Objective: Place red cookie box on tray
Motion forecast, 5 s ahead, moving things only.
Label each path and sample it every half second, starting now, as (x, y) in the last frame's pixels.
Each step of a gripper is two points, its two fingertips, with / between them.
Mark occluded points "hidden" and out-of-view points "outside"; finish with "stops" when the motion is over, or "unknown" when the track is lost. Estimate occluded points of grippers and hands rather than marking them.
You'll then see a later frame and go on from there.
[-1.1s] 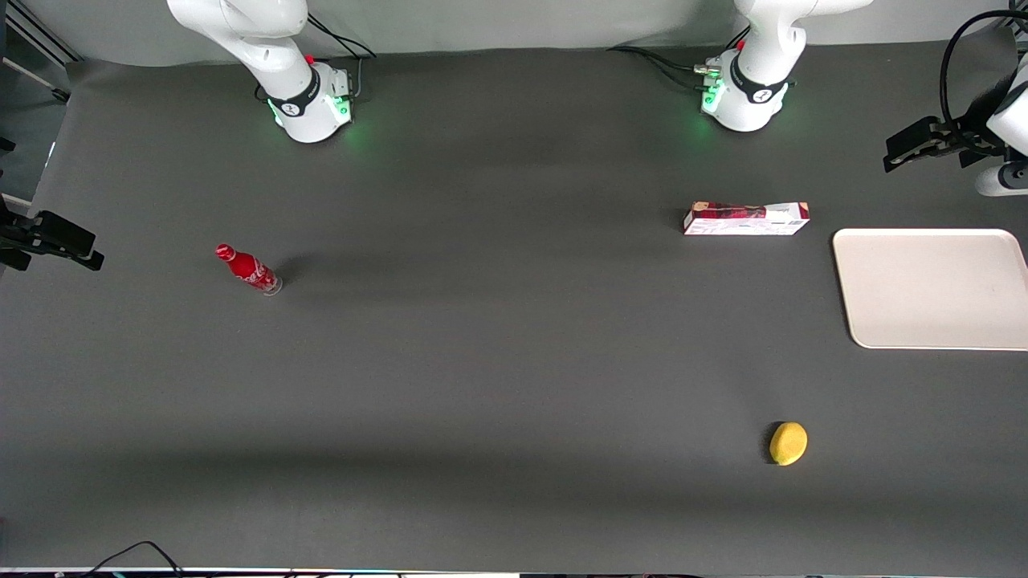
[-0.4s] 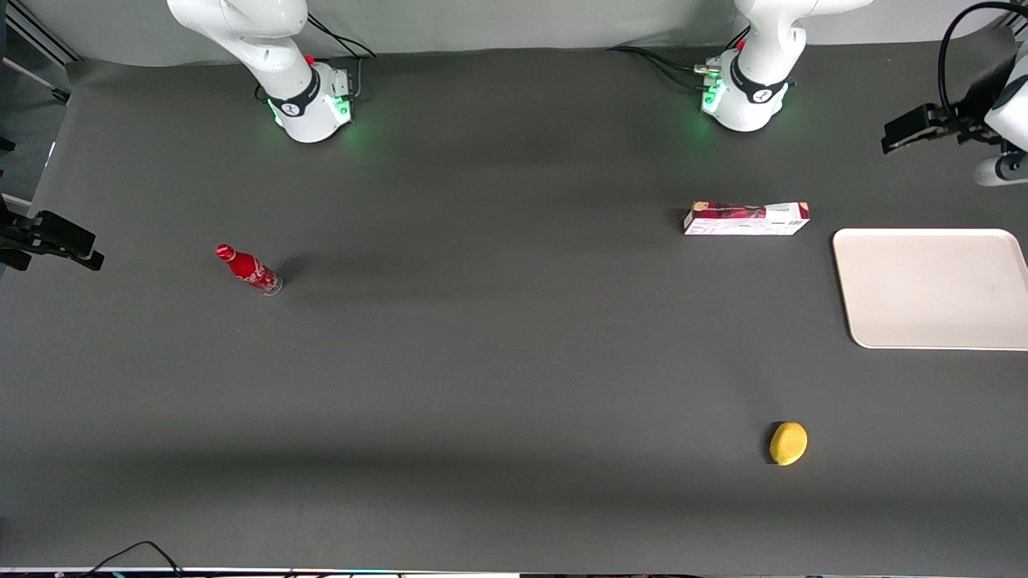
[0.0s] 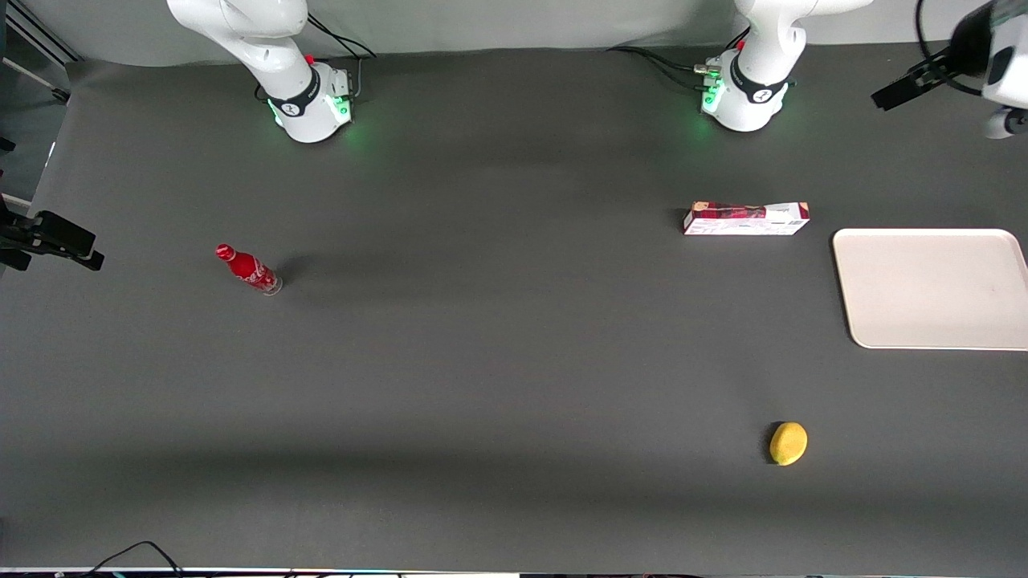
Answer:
red cookie box: (745, 218) (745, 218) (745, 218) (744, 218) (742, 216) (752, 216) (788, 214) (938, 176) hidden (1026, 249) (1024, 259)
right gripper: (880, 108)/(874, 96) (808, 170)/(799, 160) (754, 222)/(751, 211) (743, 232)/(743, 217) (738, 229)/(743, 212) (747, 229)/(754, 210) (773, 231)/(781, 212) outside outside outside outside

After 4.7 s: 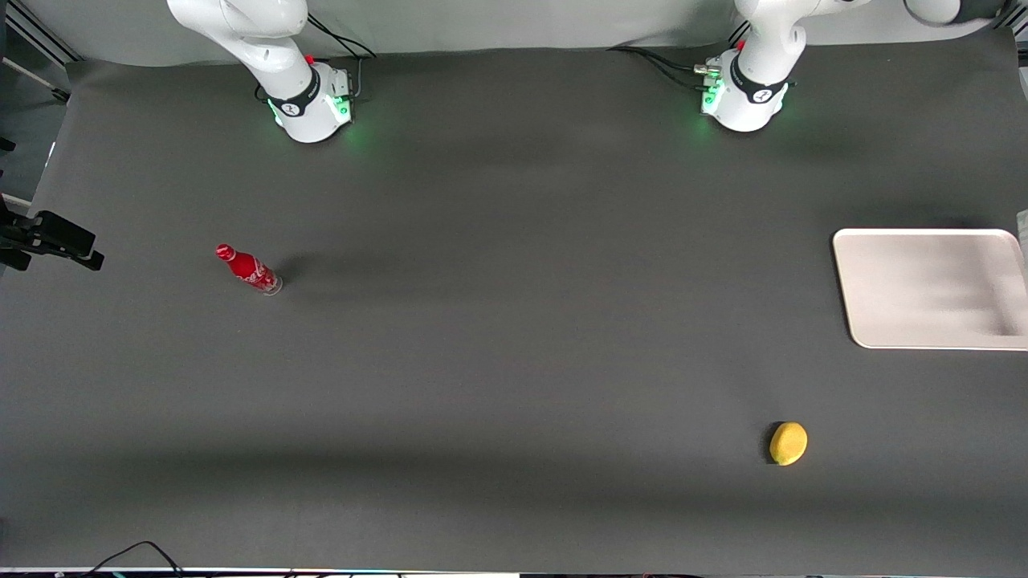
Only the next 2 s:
red cookie box: (1026, 249) (1022, 266) (1020, 275) stops
right gripper: outside (1020, 271)/(1026, 262) outside outside (944, 135)/(954, 112)

